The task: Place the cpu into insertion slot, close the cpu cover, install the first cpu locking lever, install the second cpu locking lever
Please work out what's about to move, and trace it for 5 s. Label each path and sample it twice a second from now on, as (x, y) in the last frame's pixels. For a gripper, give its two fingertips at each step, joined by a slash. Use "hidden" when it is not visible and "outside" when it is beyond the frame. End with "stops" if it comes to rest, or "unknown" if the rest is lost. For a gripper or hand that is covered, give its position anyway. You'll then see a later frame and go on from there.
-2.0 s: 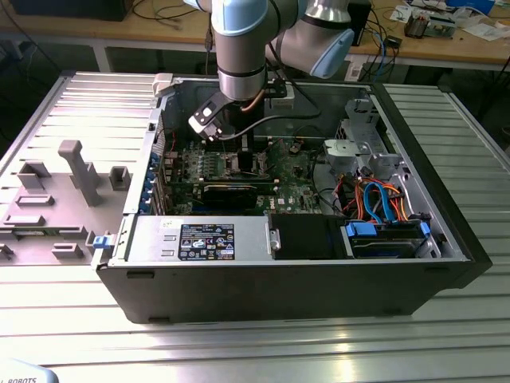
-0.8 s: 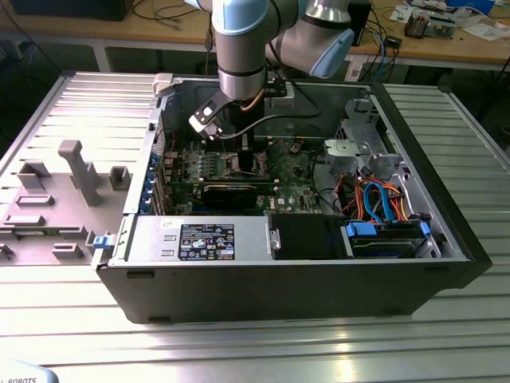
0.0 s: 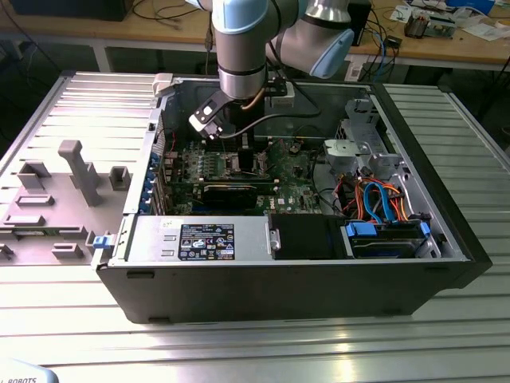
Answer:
gripper: (246, 173)/(245, 154) (246, 169)/(245, 150) (246, 164)/(246, 149) (246, 161)/(246, 154) (246, 157)/(246, 157) stops

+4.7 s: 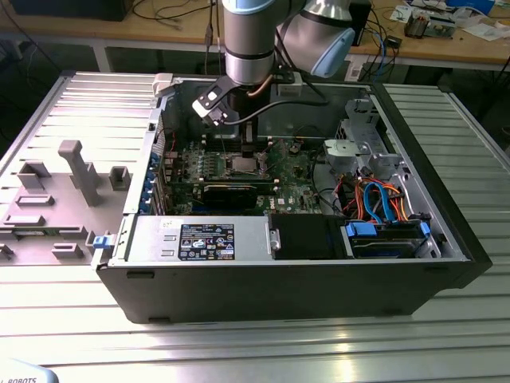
gripper: (247, 157)/(247, 157) (248, 155)/(248, 154) (247, 155)/(247, 154) (248, 152)/(248, 152) (248, 149)/(248, 148) (248, 149)/(248, 148) (245, 149)/(245, 149) (245, 148)/(245, 148) (245, 145)/(245, 145) stops

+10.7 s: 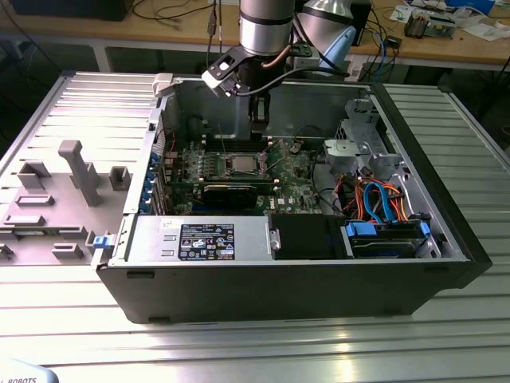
gripper: (255, 139)/(255, 139) (256, 139)/(256, 139) (258, 139)/(258, 139) (260, 139)/(260, 139) (262, 139)/(262, 139) (264, 140)/(264, 139) (265, 140)/(265, 139) (267, 140)/(267, 139) (270, 140)/(270, 139) stops

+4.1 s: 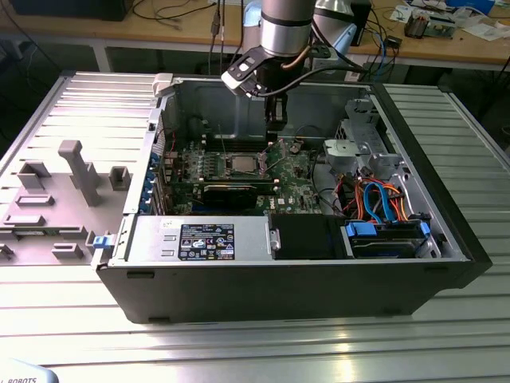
gripper: (270, 140)/(270, 139) (272, 140)/(272, 139) (273, 140)/(273, 139) (275, 140)/(275, 139) (276, 140)/(276, 140) (278, 140)/(278, 140) (280, 140)/(280, 140) (282, 140)/(282, 140) (285, 140)/(285, 140) stops

